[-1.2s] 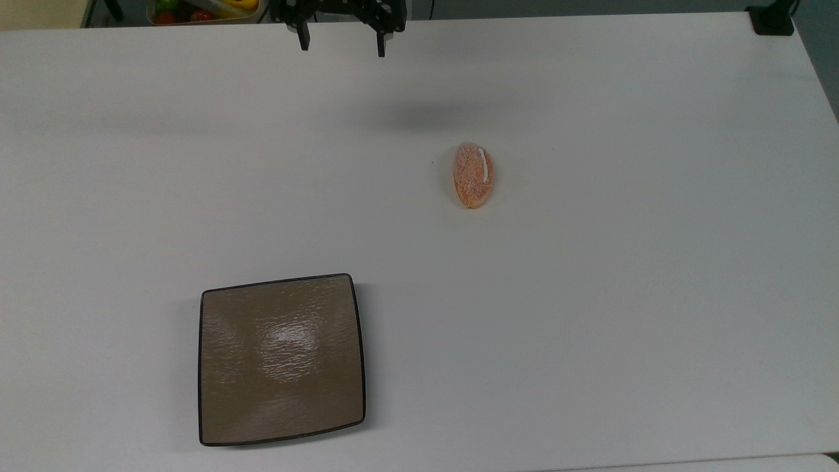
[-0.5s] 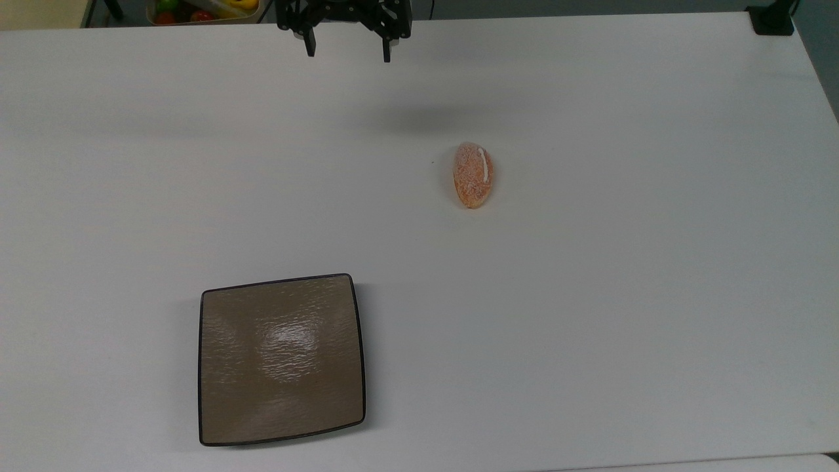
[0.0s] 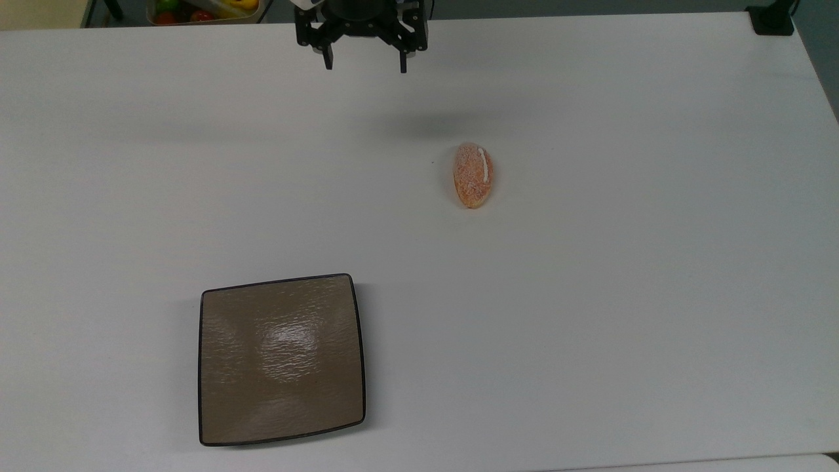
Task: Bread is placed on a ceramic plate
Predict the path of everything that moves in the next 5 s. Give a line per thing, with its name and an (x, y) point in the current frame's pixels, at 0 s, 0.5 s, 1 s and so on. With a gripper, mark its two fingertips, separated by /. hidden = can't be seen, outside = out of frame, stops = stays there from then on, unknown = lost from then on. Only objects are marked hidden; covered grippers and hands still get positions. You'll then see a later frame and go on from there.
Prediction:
oval bread roll: (473, 176) (473, 176) (473, 176) (473, 176) (473, 176) (474, 178) (462, 192) (398, 232) (346, 267) (314, 292) (304, 313)
gripper: (333, 64)/(400, 67) (387, 96)/(452, 98) (439, 133)/(498, 131) (454, 160)/(508, 159) (453, 168)/(498, 170) (464, 171)/(486, 173) (455, 184)/(480, 187) (385, 226)/(413, 233) (341, 265)/(368, 274) (302, 283)/(327, 296) (298, 308)/(321, 323)

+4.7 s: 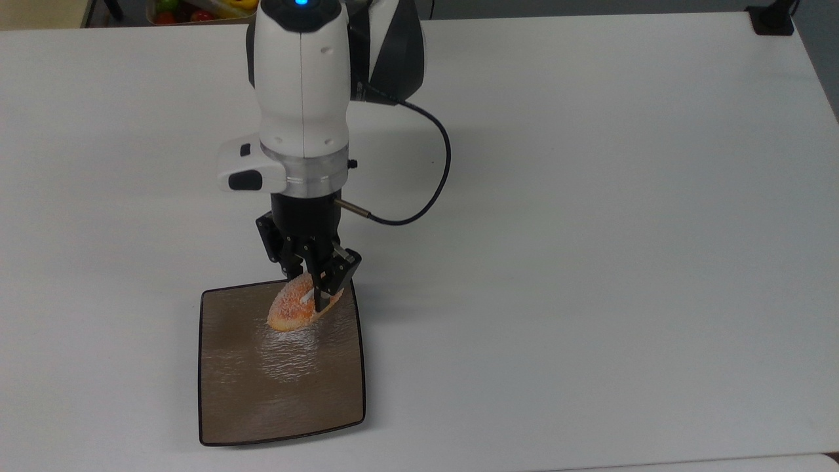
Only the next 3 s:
oval bread roll: (304, 300) (304, 323) (301, 338) (294, 359) stops
gripper: (296, 290)/(320, 304) (295, 314)/(321, 331) (284, 310)/(323, 335) (280, 305)/(327, 335) (278, 275)/(330, 306) (302, 223)/(363, 245) (334, 118)/(401, 126)

